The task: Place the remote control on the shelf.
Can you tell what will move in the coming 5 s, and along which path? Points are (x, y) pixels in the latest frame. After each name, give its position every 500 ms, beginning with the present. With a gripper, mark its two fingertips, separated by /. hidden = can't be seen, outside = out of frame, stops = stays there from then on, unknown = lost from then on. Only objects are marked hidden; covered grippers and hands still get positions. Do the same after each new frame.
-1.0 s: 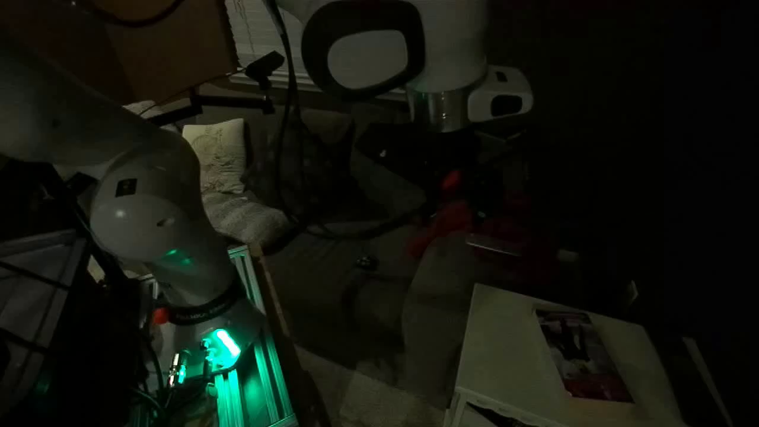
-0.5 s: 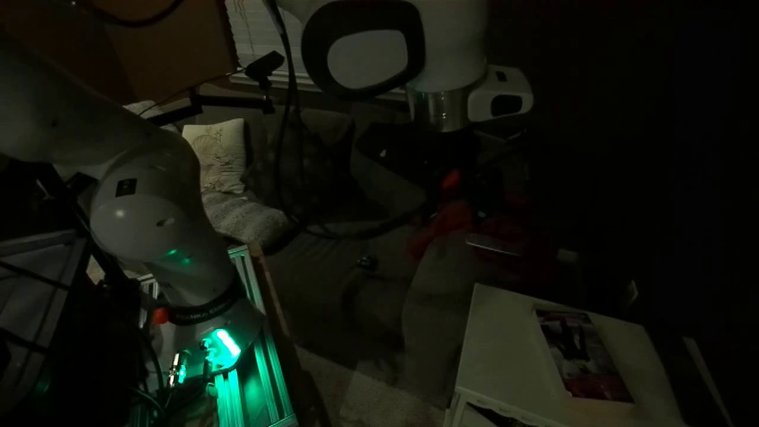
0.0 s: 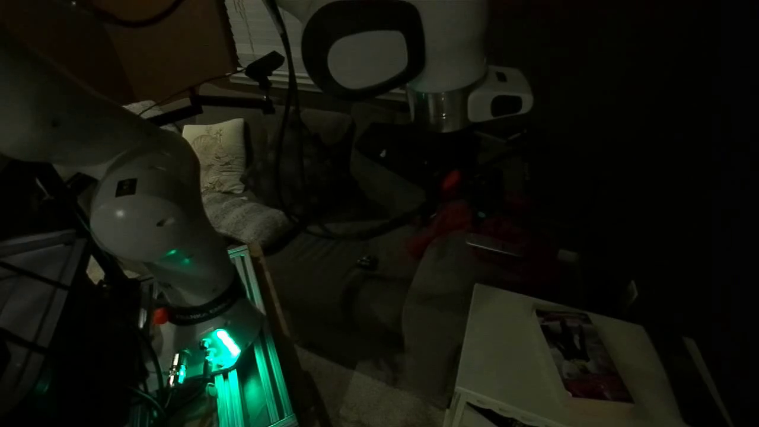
gripper: (479, 223)/(436, 199) (476, 219)/(435, 195) (463, 201)/(436, 180) (468, 212)/(445, 191) (480, 216)/(468, 195) (483, 236)/(483, 219) (483, 244)/(486, 230) (485, 252)/(488, 235) stops

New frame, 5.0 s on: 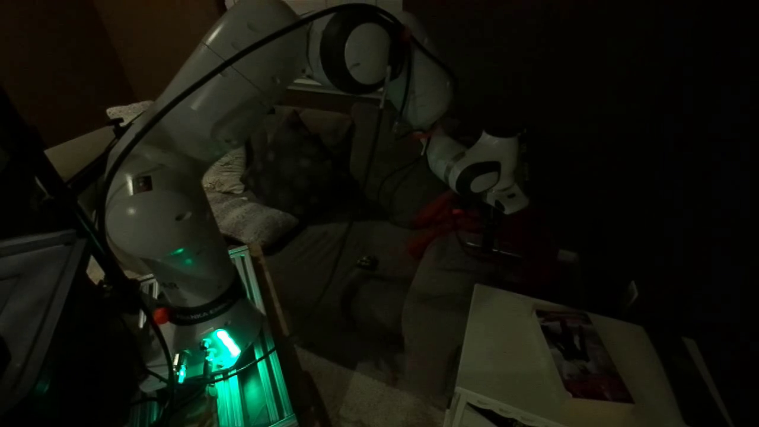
silver remote control: (495, 247) (498, 243) (501, 239) (500, 248) (497, 258) (496, 270) (497, 283) (507, 296) (521, 304) (532, 306) (534, 307)
gripper: (489, 250)/(492, 231) (489, 253)/(491, 241) (494, 248)/(496, 236) (510, 243)/(513, 231) (495, 253)/(502, 242) (484, 272)/(499, 265) (483, 283)/(503, 279) (486, 288)/(503, 282) (512, 308)/(522, 294) (523, 322)/(524, 305) (526, 333)/(524, 307)

